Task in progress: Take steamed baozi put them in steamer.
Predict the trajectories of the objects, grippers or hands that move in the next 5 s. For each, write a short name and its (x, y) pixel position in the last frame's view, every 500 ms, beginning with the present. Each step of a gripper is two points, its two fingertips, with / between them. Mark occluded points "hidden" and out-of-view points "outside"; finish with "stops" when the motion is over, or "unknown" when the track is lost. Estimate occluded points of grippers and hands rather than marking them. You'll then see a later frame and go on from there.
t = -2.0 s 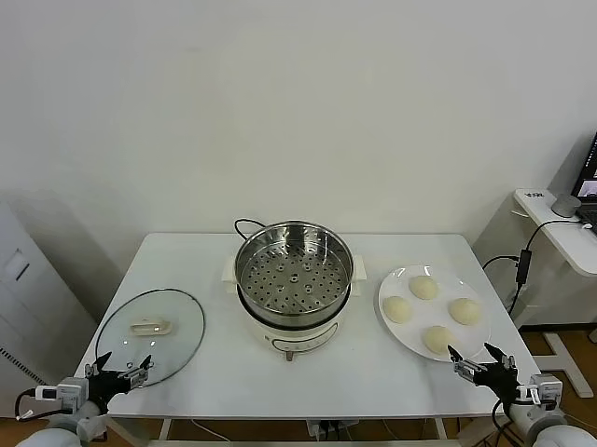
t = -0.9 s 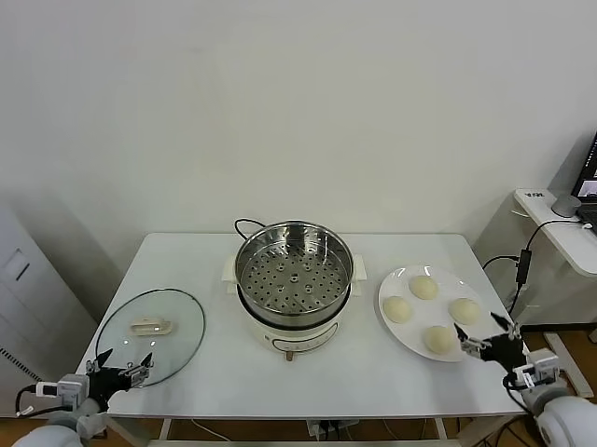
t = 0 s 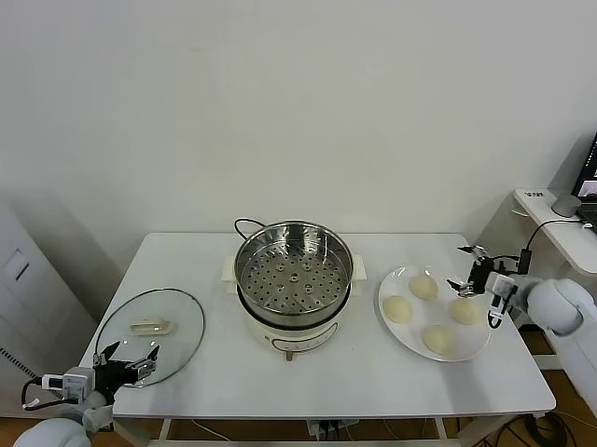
white baozi: (424, 287) (424, 287) (424, 287) (422, 279) (420, 272) (407, 256) (351, 208) (300, 223) (297, 244) (296, 253) (295, 253)
robot's left gripper: (118, 348)/(155, 351) (120, 349)/(158, 352) (121, 350)/(159, 353) (124, 349)/(161, 353) (125, 347)/(162, 351) (126, 348)/(164, 353) (128, 351)/(166, 356) stops
robot's right gripper: (450, 252)/(444, 283) (430, 263)/(435, 293) (429, 269)/(437, 298) (424, 274)/(429, 297) (424, 279)/(426, 291) (396, 228)/(401, 242) (327, 204)/(339, 216) (293, 227)/(309, 232) (292, 247)/(307, 249) (290, 253)/(305, 256) (283, 246)/(313, 253)

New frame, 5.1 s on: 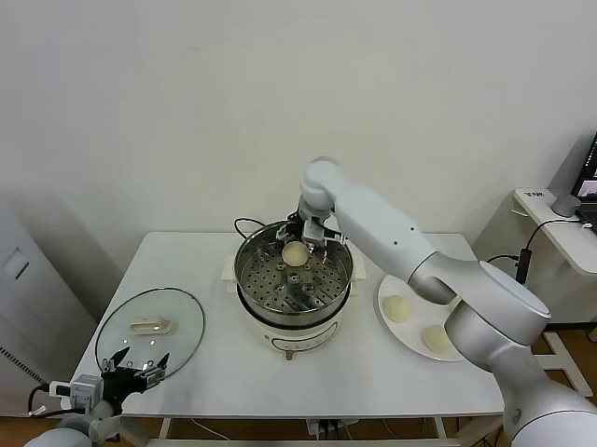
white baozi: (396, 308) (396, 308) (396, 308) (396, 308) (396, 308) (396, 308) (396, 308) (399, 296) (387, 250) (325, 233) (303, 248)
robot's right gripper: (285, 241)/(316, 249) (318, 218)/(350, 233) (372, 228)/(396, 254) (390, 261)/(407, 289) (393, 285)/(407, 313) (392, 294)/(404, 320) (393, 302)/(400, 318) (398, 281)/(405, 297) (376, 237)/(381, 254) (314, 230)/(317, 248) (280, 248)/(279, 265)

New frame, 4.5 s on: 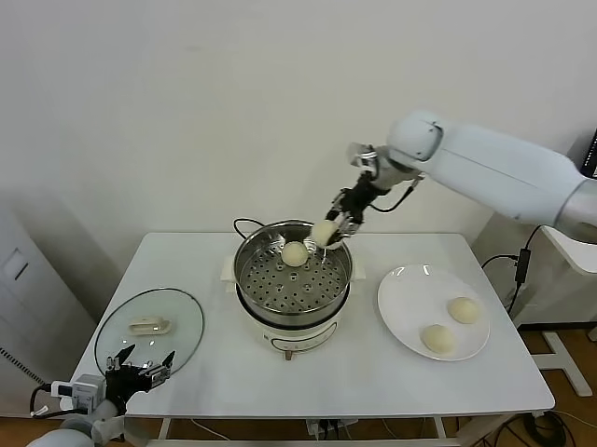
white baozi: (325, 233) (303, 248) (282, 263) (268, 272) stops
white baozi: (438, 339) (438, 339) (438, 339) (438, 339) (438, 339) (438, 339) (438, 339) (438, 339) (438, 339) (438, 336) (431, 310)
robot's right gripper: (314, 230)/(317, 248) (280, 248)/(279, 265) (276, 261)/(274, 278) (271, 263)/(269, 286) (304, 232)/(305, 262) (395, 244)/(403, 274) (430, 283)/(443, 313) (435, 311)/(450, 341) (432, 323)/(446, 352) (435, 333)/(442, 349) (427, 293)/(435, 308)

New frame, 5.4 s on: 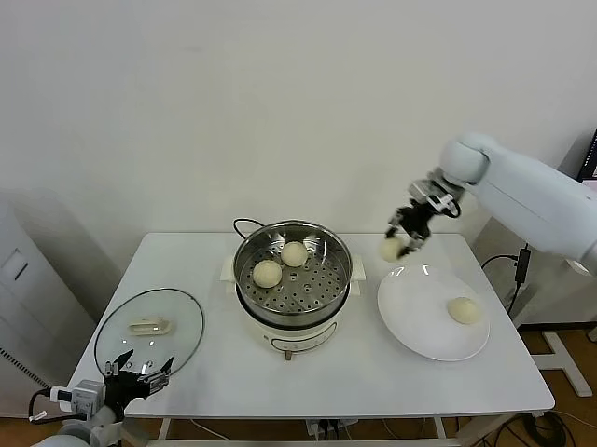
white baozi: (392, 248) (321, 254) (298, 280) (293, 298) stops
white baozi: (465, 310) (465, 310) (465, 310) (465, 310) (465, 310) (465, 310) (465, 310) (465, 310) (465, 310) (465, 310) (455, 296)
robot's right gripper: (375, 239)/(386, 253) (300, 252)/(318, 261) (284, 290)/(304, 292) (283, 306)/(306, 306) (281, 291)/(318, 291) (340, 222)/(370, 240) (425, 226)/(448, 252) (456, 263)/(475, 290) (457, 285)/(474, 313) (459, 295)/(475, 323) (461, 304)/(470, 320)

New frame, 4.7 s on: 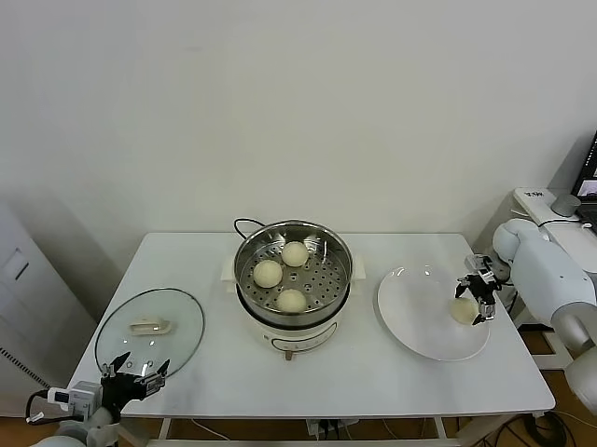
white baozi: (465, 310) (449, 287) (433, 265) (417, 242) (368, 233) (328, 248) (319, 265) (320, 273) stops
robot's left gripper: (128, 358)/(166, 364) (129, 358)/(166, 364) (127, 359)/(165, 365) (129, 358)/(167, 364) (129, 357)/(168, 364) (129, 357)/(168, 363) (129, 357)/(167, 364) (128, 358)/(166, 364) (128, 356)/(167, 362) (128, 351)/(167, 356) (130, 343)/(169, 347)
robot's right gripper: (461, 298)/(475, 324) (462, 303)/(469, 316) (454, 273)/(461, 286) (414, 235)/(419, 249) (366, 228)/(368, 245) (332, 244)/(332, 261) (324, 261)/(324, 278) (323, 261)/(323, 286) (333, 227)/(327, 256) (353, 182)/(336, 206) (397, 173)/(369, 187)

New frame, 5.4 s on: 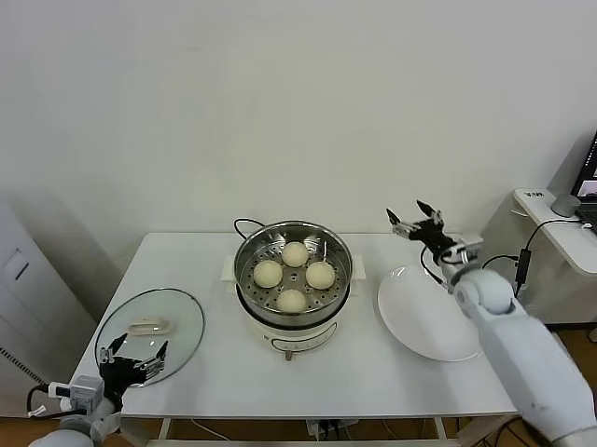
glass lid: (150, 337) (150, 337) (150, 337) (150, 337) (150, 336) (149, 335) (139, 315) (140, 282) (170, 262) (216, 254) (250, 255)
robot's left gripper: (126, 339)/(164, 346) (104, 338)/(140, 355) (116, 329)/(137, 352) (134, 315)/(144, 336) (139, 303)/(146, 323) (145, 303)/(149, 315) (135, 292)/(136, 294) (128, 258)/(129, 260) (162, 228)/(163, 230) (210, 221)/(210, 223) (247, 227)/(247, 229)
robot's right gripper: (424, 203)/(394, 209) (446, 244)/(416, 245) (454, 271)/(424, 271) (456, 285)/(426, 285) (454, 292)/(425, 292) (458, 293)/(428, 294) (457, 289)/(427, 290) stops

